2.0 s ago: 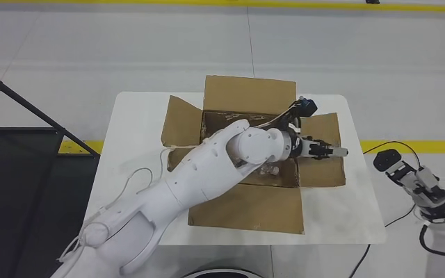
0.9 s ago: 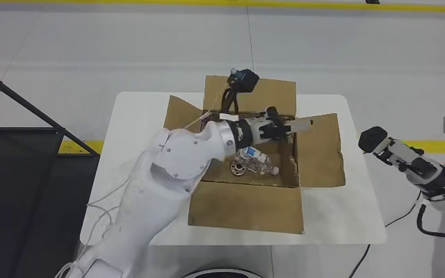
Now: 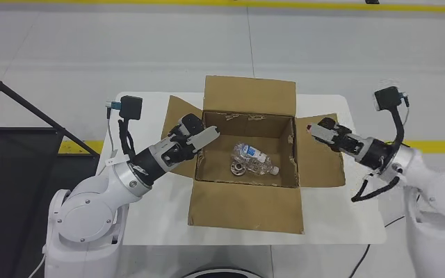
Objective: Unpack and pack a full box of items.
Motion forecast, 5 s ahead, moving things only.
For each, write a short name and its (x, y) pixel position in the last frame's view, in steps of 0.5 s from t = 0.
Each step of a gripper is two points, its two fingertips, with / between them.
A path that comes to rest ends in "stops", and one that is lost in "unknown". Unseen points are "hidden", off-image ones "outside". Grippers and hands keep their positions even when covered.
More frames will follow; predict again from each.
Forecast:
clear plastic bottle: (254, 159) (254, 159) (254, 159) (254, 159) (251, 159) (248, 158) stops
robot's left gripper: (197, 121)/(217, 132) (197, 121)/(217, 132) (197, 121)/(217, 132) (197, 121)/(217, 132) (197, 121)/(217, 132) (197, 121)/(217, 132) (197, 121)/(216, 131) (166, 105)/(175, 85) stops
robot's right gripper: (309, 127)/(318, 125) (281, 107)/(309, 116) (298, 124)/(325, 137) (293, 134)/(317, 149) (278, 134)/(301, 146) (270, 127)/(296, 135) (238, 137)/(272, 126) (221, 147)/(254, 131) (221, 151)/(253, 133) (226, 164)/(253, 138) (231, 167)/(256, 143)

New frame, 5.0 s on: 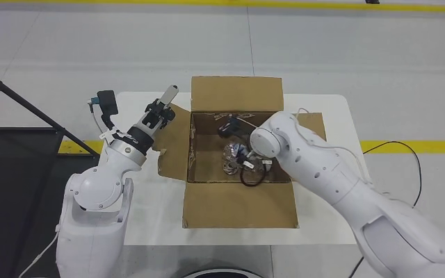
robot's right gripper: (231, 167)/(256, 143) (233, 165)/(252, 147) (234, 163)/(251, 147) (235, 165)/(250, 149) (235, 162)/(252, 146) (233, 163)/(252, 146) (234, 163)/(245, 153) (233, 159)/(240, 151) (247, 163)/(256, 156) (238, 169)/(264, 148) (237, 170)/(259, 151)

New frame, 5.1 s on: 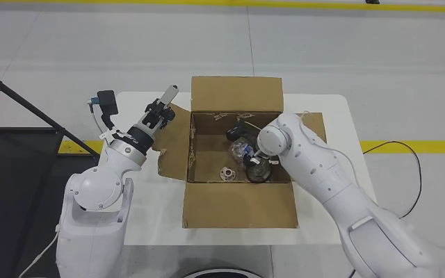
clear plastic bottle: (249, 158) (247, 154) (263, 142) (341, 138) (345, 153) (334, 156) (325, 159) (321, 161) stops
robot's left gripper: (166, 109)/(175, 87) (166, 109)/(175, 87) (166, 109)/(175, 87) (166, 109)/(175, 87) (166, 109)/(175, 87) (166, 109)/(175, 87) (166, 109)/(175, 87) (165, 109)/(174, 87) (152, 107)/(157, 82) stops
robot's right gripper: (238, 169)/(257, 153) (238, 163)/(252, 150) (251, 152)/(268, 136) (330, 142)/(355, 138) (331, 158)/(350, 160) (320, 162)/(337, 164) (318, 163)/(334, 165) (333, 139)/(373, 143) (276, 124)/(322, 103) (265, 126)/(311, 101) (265, 126)/(311, 101)

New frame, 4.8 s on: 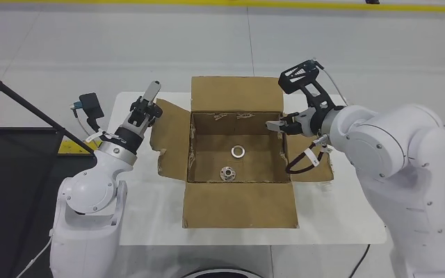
metal ring: (238, 152) (238, 152) (238, 152) (238, 152) (238, 152) (238, 152) (238, 152) (238, 151) (237, 151) (238, 148) (274, 140)
robot's right gripper: (265, 126)/(311, 101) (265, 126)/(311, 102) (251, 136)/(291, 116) (224, 144)/(259, 124) (225, 149)/(250, 136) (231, 151)/(247, 144) (236, 150)/(248, 146) (237, 151)/(247, 147) (240, 153)/(243, 152) (237, 146)/(238, 145) (264, 136)/(265, 136)

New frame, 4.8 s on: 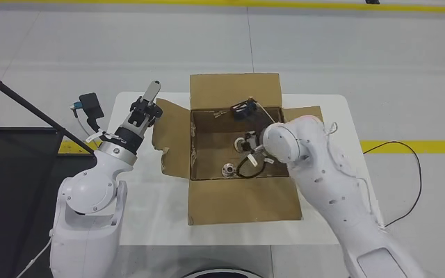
metal ring: (241, 145) (322, 134) (349, 149) (346, 158) (341, 163) (340, 165) (339, 165) hidden hidden hidden (339, 165)
robot's right gripper: (244, 142)/(244, 142) (326, 128)/(327, 128) (360, 149)/(361, 149) (351, 159)/(351, 159) (346, 164)/(347, 164) (338, 157)/(359, 163) (323, 112)/(376, 112) (259, 123)/(301, 101) (250, 128)/(291, 108) (222, 144)/(261, 123) (213, 153)/(252, 137)

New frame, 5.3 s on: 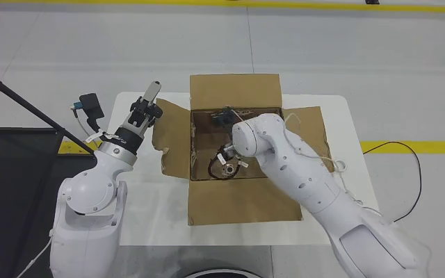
metal flange: (229, 170) (229, 170) (229, 170) (229, 170) (229, 170) (229, 170) (228, 170) (230, 168) (248, 166) (286, 164) (325, 161)
robot's right gripper: (210, 158)/(247, 145) (214, 162)/(243, 154) (222, 167)/(239, 163) (223, 169)/(236, 165) (222, 166)/(237, 162) (222, 169)/(237, 166) (222, 171)/(232, 168) (224, 167)/(231, 165) (230, 160)/(237, 158) (267, 144)/(275, 143) (340, 148)/(348, 150)

